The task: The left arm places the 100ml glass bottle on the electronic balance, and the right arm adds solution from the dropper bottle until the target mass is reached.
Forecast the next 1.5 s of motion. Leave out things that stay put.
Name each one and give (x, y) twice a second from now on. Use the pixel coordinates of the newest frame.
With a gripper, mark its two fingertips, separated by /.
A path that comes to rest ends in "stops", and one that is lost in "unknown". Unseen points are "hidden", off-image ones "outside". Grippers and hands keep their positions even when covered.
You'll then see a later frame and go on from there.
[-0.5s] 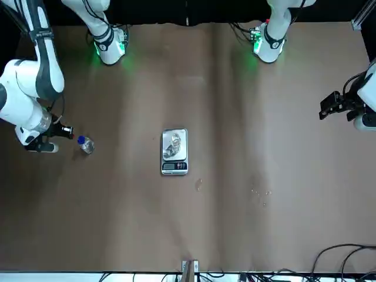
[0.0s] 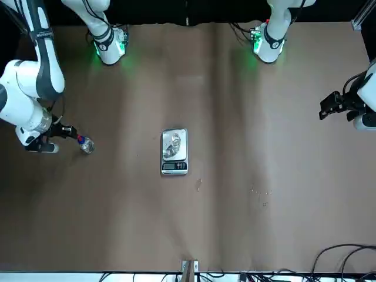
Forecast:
left gripper: (79, 135)/(78, 139) (73, 135)/(72, 139) (70, 126)/(69, 132) (59, 112)/(58, 117)

